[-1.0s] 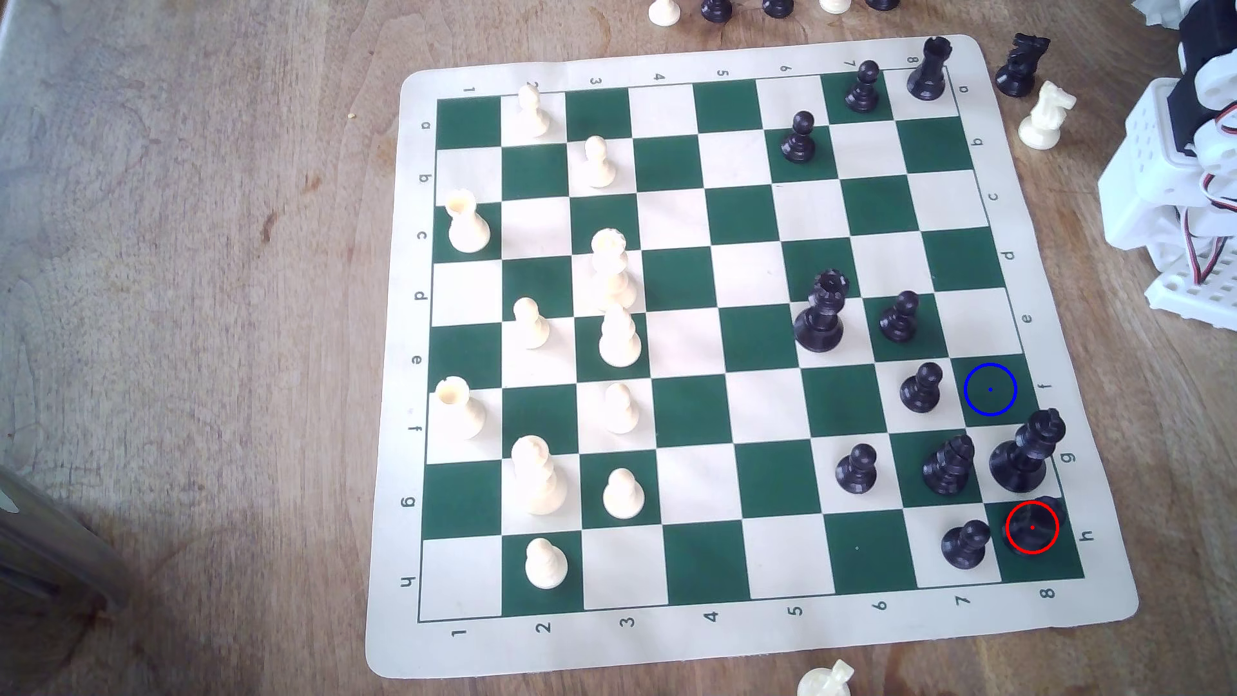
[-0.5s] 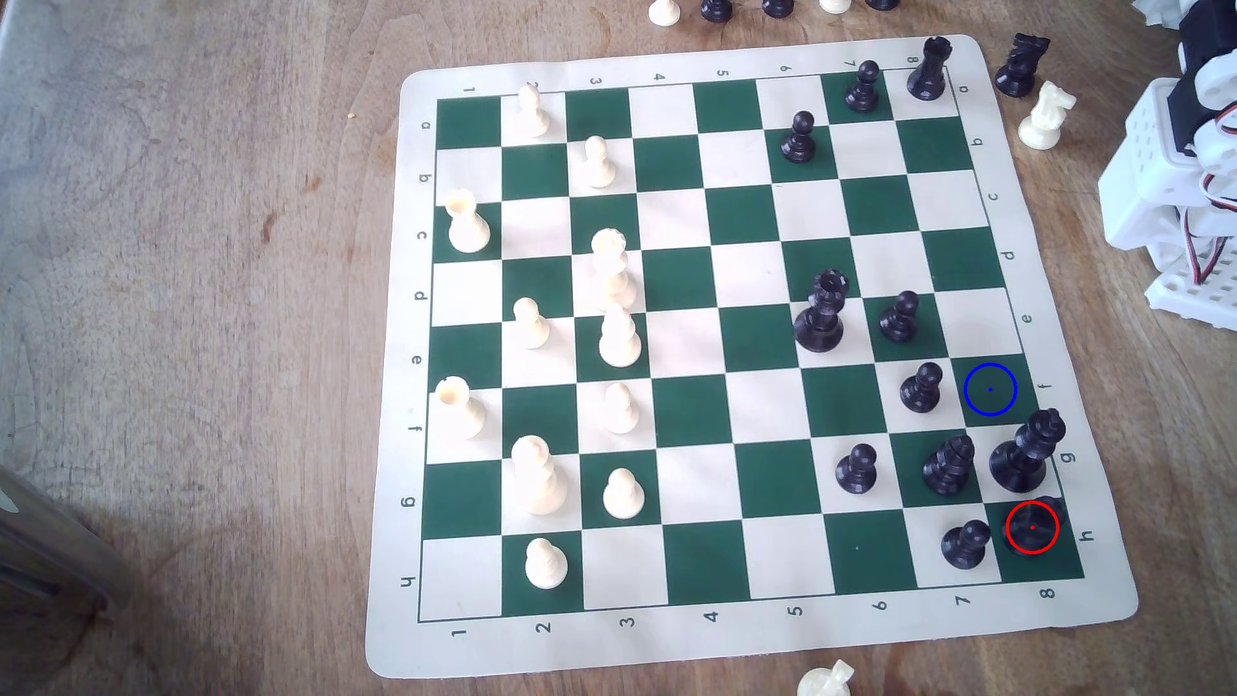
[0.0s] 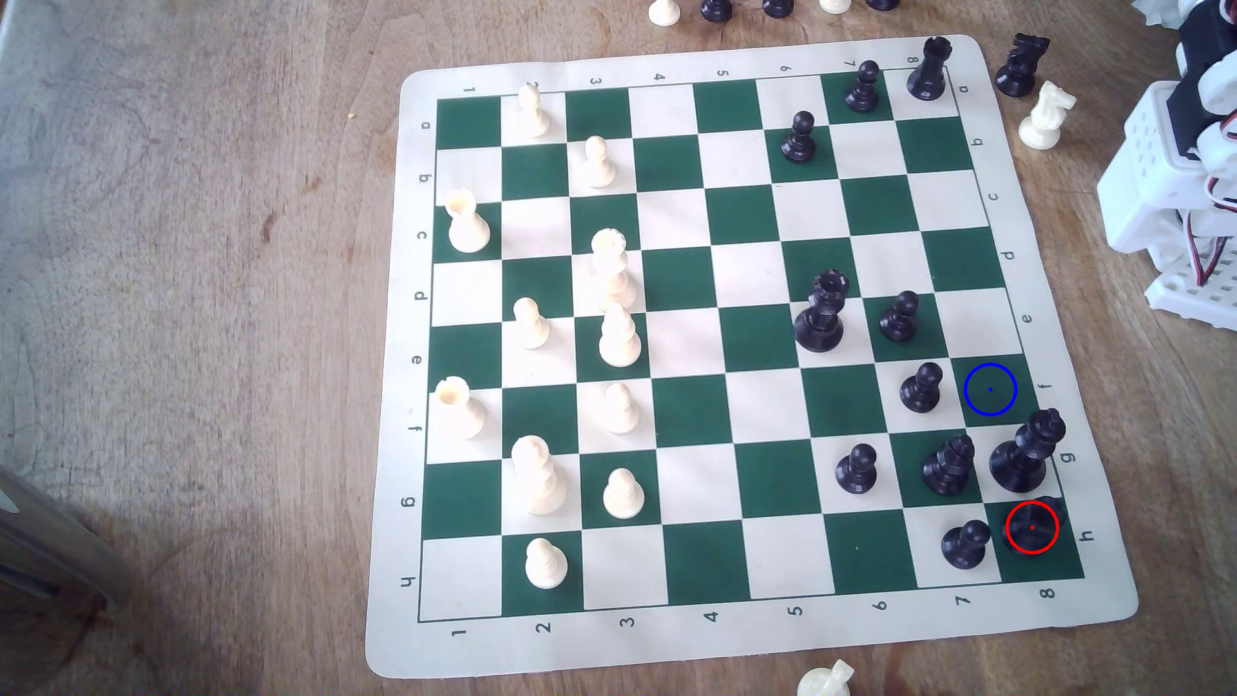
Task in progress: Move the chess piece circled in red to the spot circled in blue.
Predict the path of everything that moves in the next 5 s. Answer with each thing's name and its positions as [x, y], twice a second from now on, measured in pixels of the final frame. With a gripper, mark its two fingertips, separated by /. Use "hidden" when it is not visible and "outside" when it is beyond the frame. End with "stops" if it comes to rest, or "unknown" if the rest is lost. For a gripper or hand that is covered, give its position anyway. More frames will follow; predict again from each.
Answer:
black rook: [1034, 524] [1034, 524] [1034, 524] [1034, 524] [1034, 524] [1034, 524] [1034, 527] [1027, 511] [1016, 483] [1005, 454] [1024, 340]
gripper: outside outside [1087, 375]/[1088, 376] [1160, 493]/[1170, 499] [1052, 511]/[1074, 527] [1033, 506]/[1064, 529] [1016, 511]/[1047, 534] [1015, 508]/[1027, 517] [1032, 483]/[1044, 492] [1002, 449]/[1015, 460] [1003, 299]/[1013, 310]

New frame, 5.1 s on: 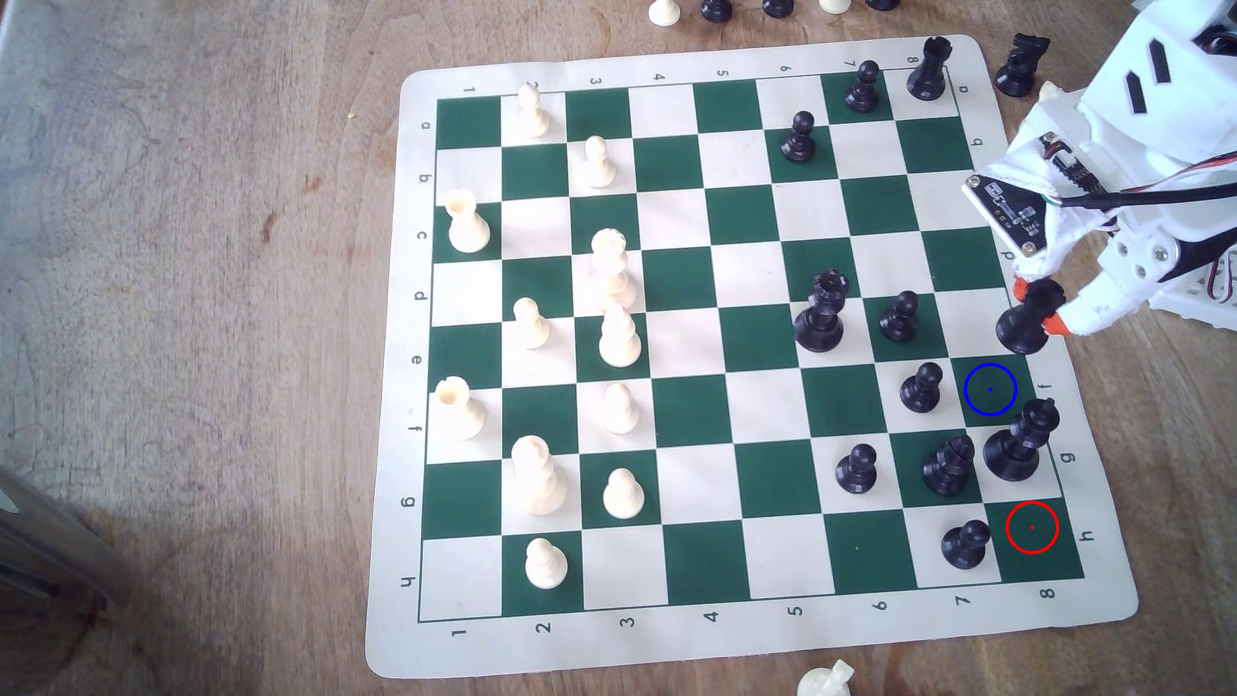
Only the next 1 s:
black rook: [1028, 317] [1028, 373] [1008, 382]
gripper: [1022, 311]/[1033, 321] [1032, 358]/[1043, 367] [1019, 374]/[1029, 383]

